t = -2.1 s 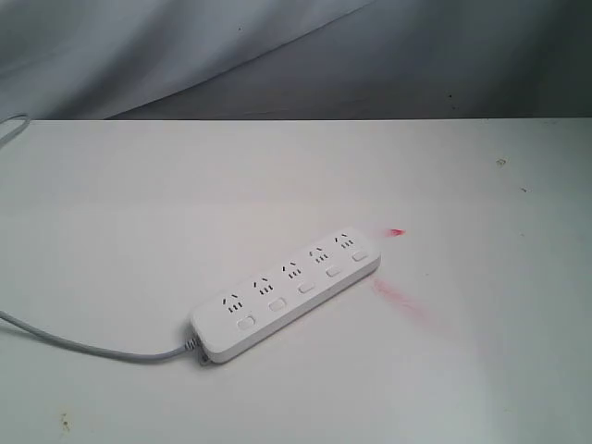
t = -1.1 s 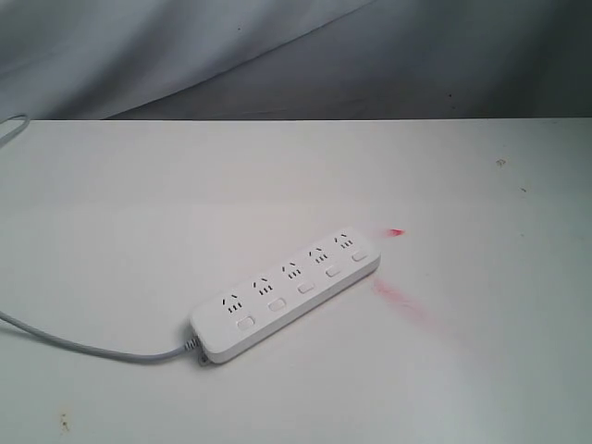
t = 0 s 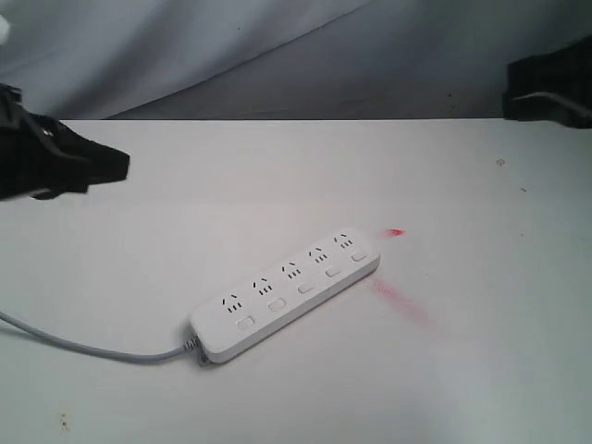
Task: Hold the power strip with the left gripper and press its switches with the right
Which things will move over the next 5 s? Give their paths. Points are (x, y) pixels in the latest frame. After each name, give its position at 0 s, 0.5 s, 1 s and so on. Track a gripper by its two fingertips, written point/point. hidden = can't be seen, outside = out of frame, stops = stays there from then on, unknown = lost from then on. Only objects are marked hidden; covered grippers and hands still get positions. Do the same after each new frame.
robot's left gripper: (127, 166)/(127, 166) (230, 264)/(230, 264) (236, 326)/(236, 326) stops
robot's right gripper: (510, 107)/(510, 107) (391, 172)/(391, 172) (372, 219)/(372, 219) (362, 235)/(362, 235) (360, 254)/(360, 254) (357, 247)/(357, 247) (356, 258)/(356, 258) (330, 219)/(330, 219) (328, 251)/(328, 251) (330, 268)/(330, 268) (333, 271)/(333, 271)

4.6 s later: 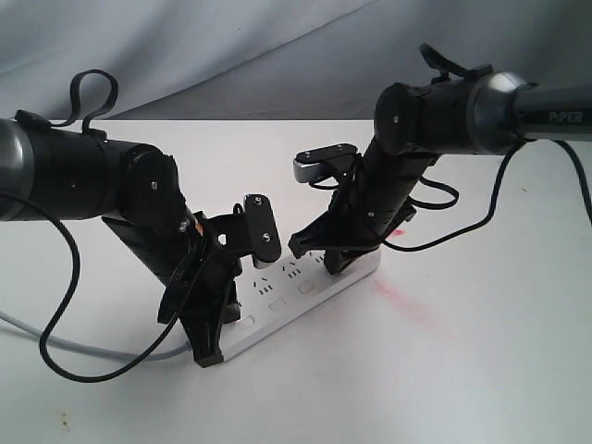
robot's right gripper: (330, 269)/(330, 269) (333, 272)/(333, 272) (326, 279)/(326, 279) (324, 274)/(324, 274) (316, 261)/(316, 261) (298, 290)/(298, 290) (310, 282)/(310, 282) (299, 295)/(299, 295) (308, 294)/(308, 294) (308, 296)/(308, 296) (308, 302)/(308, 302)

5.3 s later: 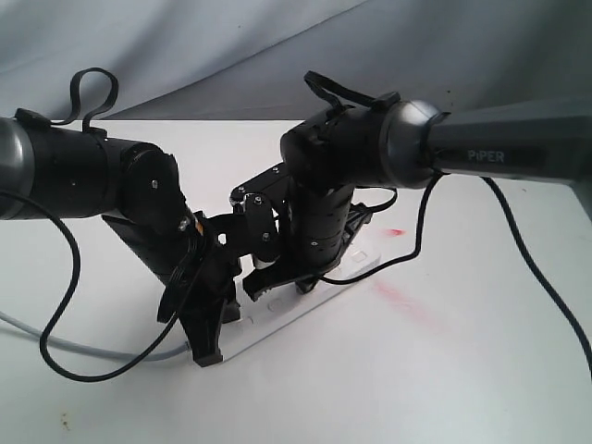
white power strip: (286, 294) (303, 287) stops
robot's left gripper: (236, 325)/(236, 325) (236, 325)/(236, 325) (240, 326)/(240, 326) (231, 70)/(231, 70) (53, 24)/(53, 24) outside outside outside outside outside outside
robot's right gripper: (309, 293)/(309, 293) (378, 183)/(378, 183) (424, 179)/(424, 179) (555, 76)/(555, 76) outside outside outside outside outside stops

